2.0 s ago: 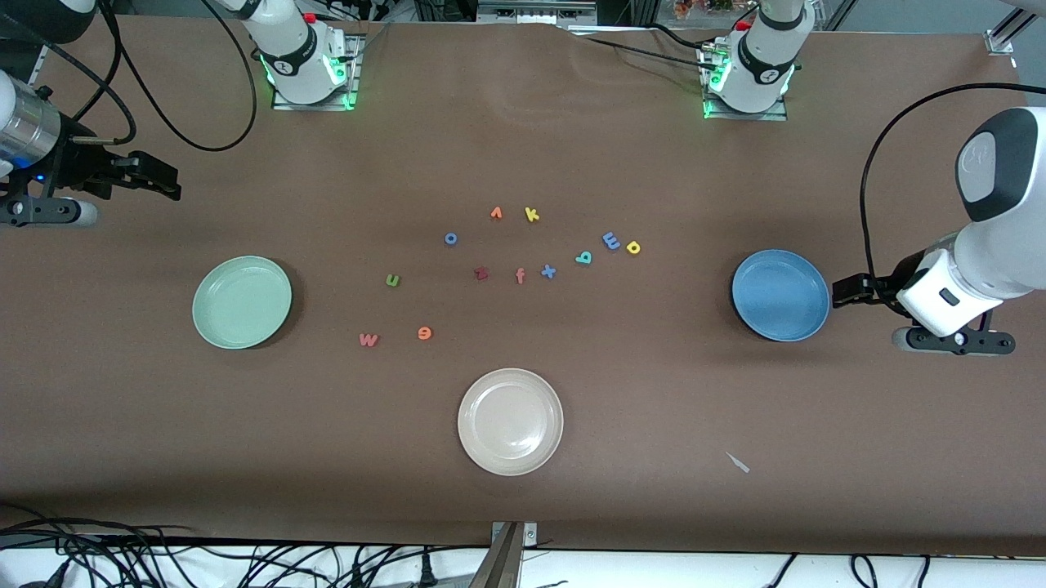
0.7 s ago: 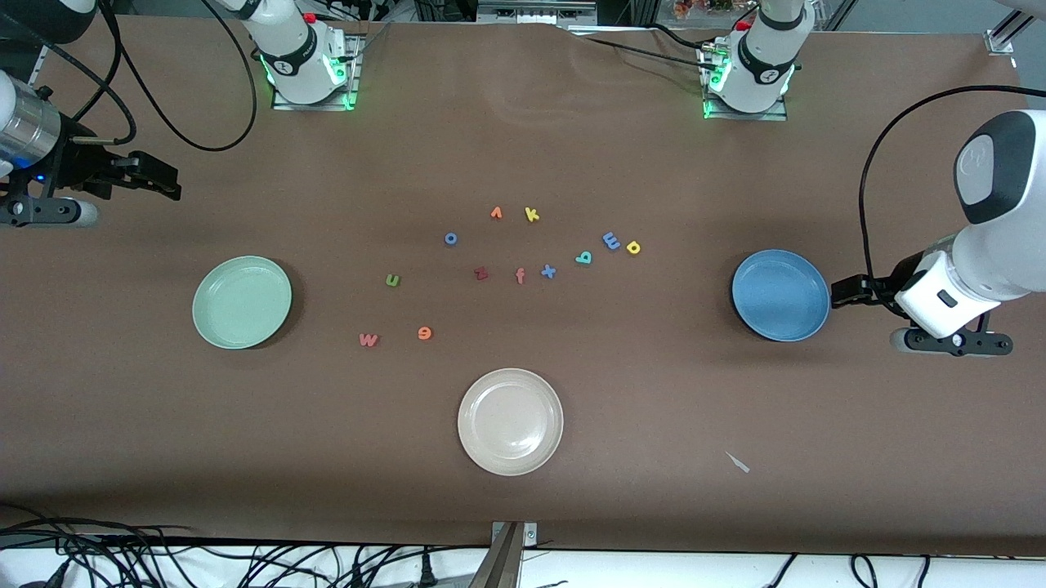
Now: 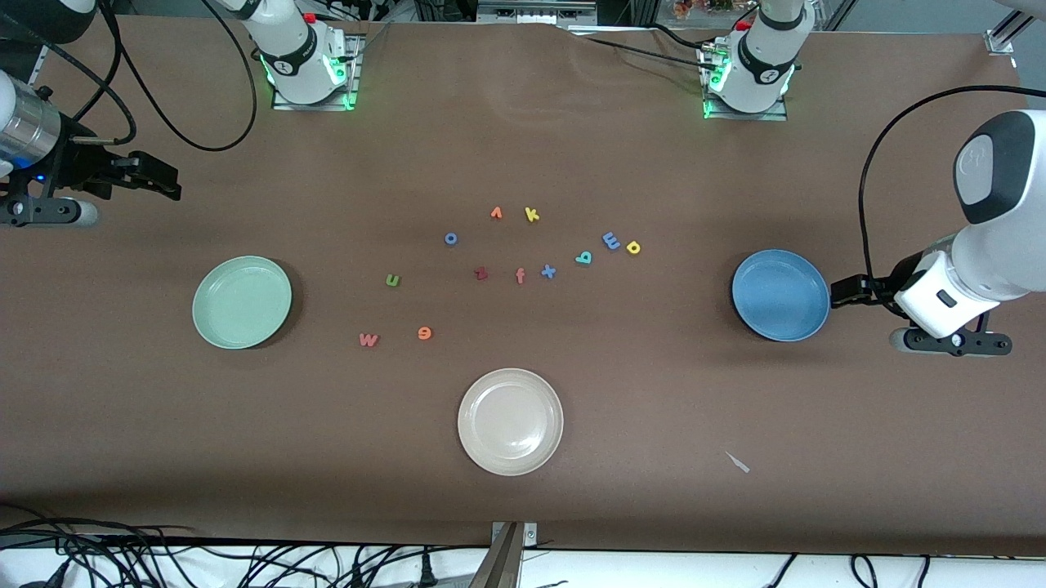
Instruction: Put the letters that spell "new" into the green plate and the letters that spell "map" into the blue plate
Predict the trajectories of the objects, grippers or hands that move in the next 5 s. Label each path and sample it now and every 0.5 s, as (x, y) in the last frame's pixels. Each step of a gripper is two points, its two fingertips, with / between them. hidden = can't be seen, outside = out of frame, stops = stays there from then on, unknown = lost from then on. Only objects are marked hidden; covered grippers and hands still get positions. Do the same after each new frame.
green letter n: (392, 279) (392, 279) (392, 279) (392, 279) (392, 279) (392, 279) (392, 279) (392, 279) (391, 281) (382, 285) (315, 292)
robot's left gripper: (835, 300)/(892, 302) (832, 300)/(889, 302) (813, 299)/(869, 303) (751, 282)/(801, 285) (691, 257)/(738, 257) (643, 258)/(686, 253) (626, 256)/(666, 249) (623, 266)/(657, 246) (623, 261)/(653, 237) (619, 253)/(639, 236) (622, 251)/(636, 239)
robot's right gripper: (113, 194)/(176, 194) (115, 195)/(177, 195) (154, 210)/(214, 207) (238, 248)/(293, 246) (319, 260)/(367, 265) (362, 262)/(404, 271) (369, 269)/(408, 279) (379, 275)/(407, 282) (389, 279)/(399, 281) (383, 282)/(394, 285) (310, 288)/(322, 289)

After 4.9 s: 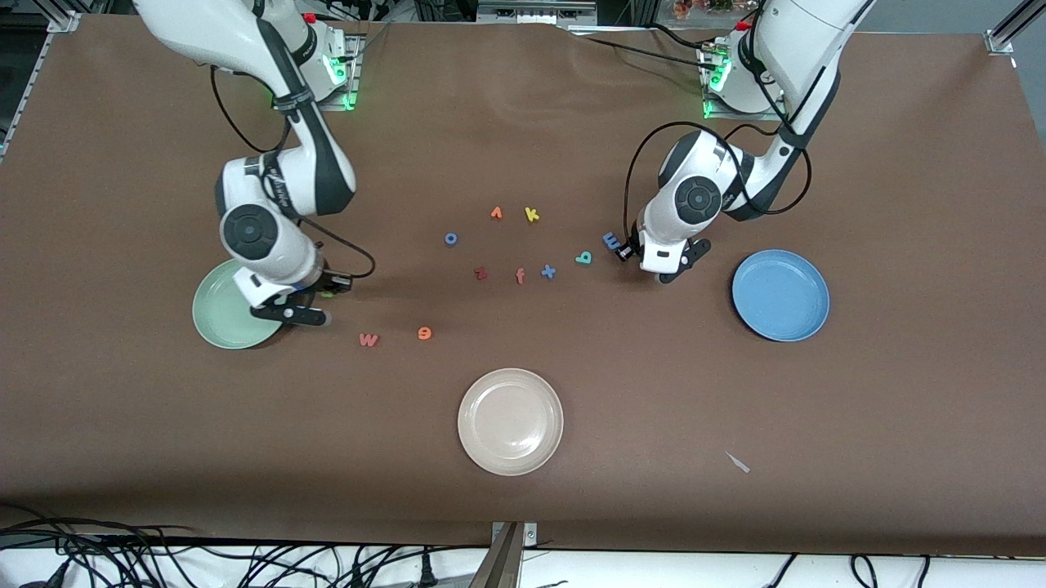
green letter n: (327, 292) (258, 291) (246, 295) hidden hidden (245, 296) (245, 296) (245, 296) (245, 296) (245, 296) hidden
orange letter e: (425, 333) (425, 333) (425, 333) (425, 333) (425, 333) (425, 333) (425, 333) (425, 333) (422, 333) (420, 335) (367, 317)
robot's left gripper: (622, 251)/(636, 239) (622, 252)/(636, 239) (622, 251)/(635, 240) (621, 252)/(635, 240) (624, 250)/(634, 241) (624, 254)/(633, 247) (676, 276)/(686, 268) (770, 286)/(782, 281) (769, 285)/(785, 279) (742, 297)/(781, 282) (659, 283)/(695, 259)
robot's right gripper: (322, 288)/(335, 290) (252, 287)/(265, 288) (222, 291)/(249, 291) (261, 295)/(305, 299) (341, 298)/(381, 311) (383, 315)/(419, 334) (400, 315)/(437, 333) (409, 319)/(439, 333) (419, 326)/(432, 332) (420, 328)/(431, 333) (376, 318)/(388, 322)

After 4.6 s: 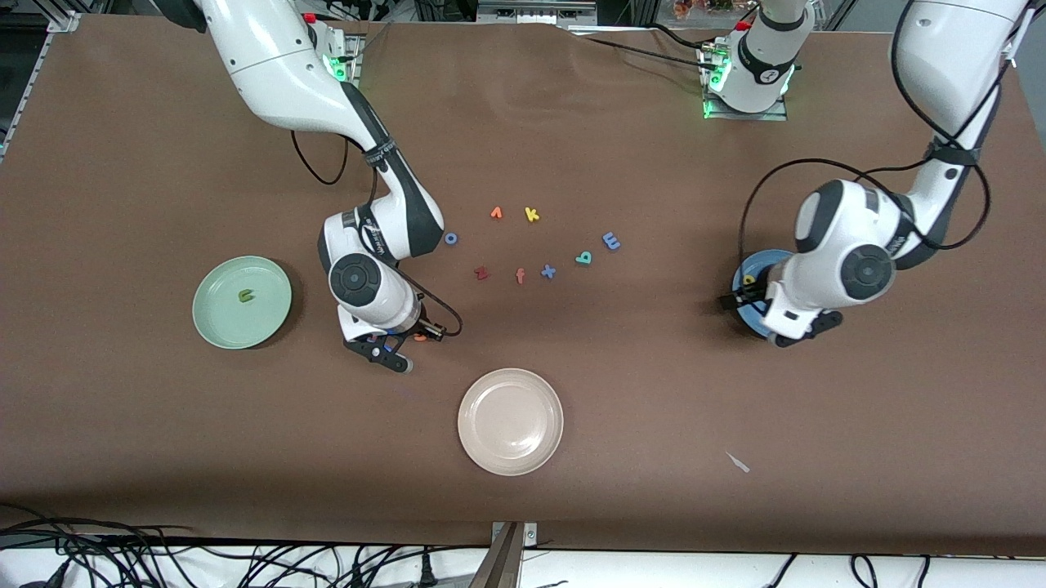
orange letter e: (420, 335) (354, 313) (290, 293) (253, 288) (260, 291) hidden hidden (260, 291) stops
robot's left gripper: (725, 297)/(764, 280) (645, 279)/(679, 255) (602, 265)/(633, 240) (600, 257)/(630, 232) (598, 257)/(627, 232) (596, 253)/(621, 231) (599, 248)/(610, 238) (600, 247)/(608, 240) (613, 257)/(622, 250) (682, 282)/(692, 275) (782, 291)/(793, 286)
robot's right gripper: (418, 327)/(429, 332) (361, 313)/(373, 316) (281, 284)/(294, 285) (240, 279)/(261, 280) (247, 288)/(291, 284) (296, 303)/(338, 287) (321, 327)/(357, 299) (344, 335)/(374, 303) (353, 350)/(377, 315) (357, 355)/(378, 322) (355, 348)/(369, 327)

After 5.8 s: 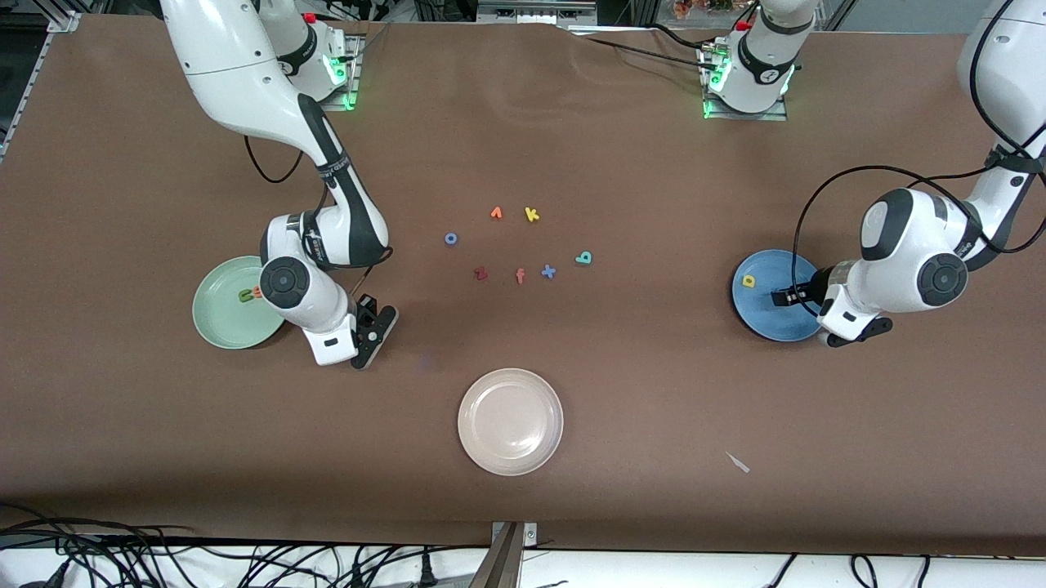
robot's left gripper: (774, 292)/(802, 283) (709, 281)/(750, 267) (616, 273)/(650, 247) (581, 266)/(603, 234) (575, 268)/(592, 237) (576, 266)/(591, 237) (577, 266)/(587, 244) (578, 263)/(583, 251) (581, 266)/(587, 256) (633, 283)/(642, 273) (744, 281)/(756, 274)
robot's right gripper: (362, 344)/(369, 333) (346, 336)/(353, 325) (279, 316)/(288, 306) (239, 304)/(255, 288) (238, 300)/(276, 277) (272, 282)/(317, 270) (290, 262)/(341, 257) (227, 243)/(284, 242) (149, 215)/(210, 221) (112, 204)/(173, 210) (114, 204)/(174, 210)

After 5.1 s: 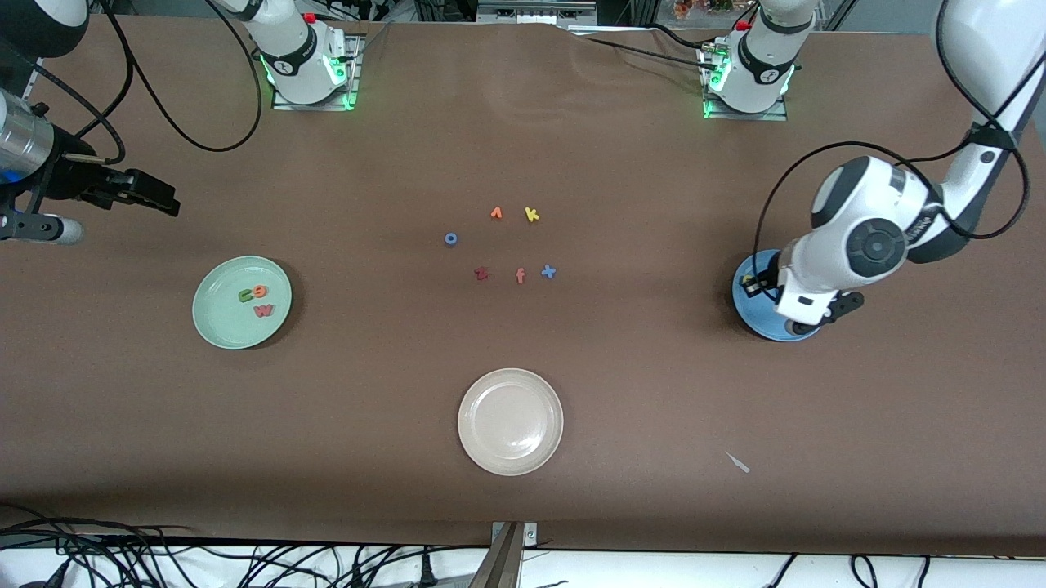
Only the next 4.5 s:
robot's left gripper: (752, 280)/(764, 274) (763, 276)/(783, 268) (788, 302)/(830, 286) (824, 314)/(879, 305) (840, 319)/(899, 315) (847, 314)/(905, 314) (835, 306)/(893, 309) stops

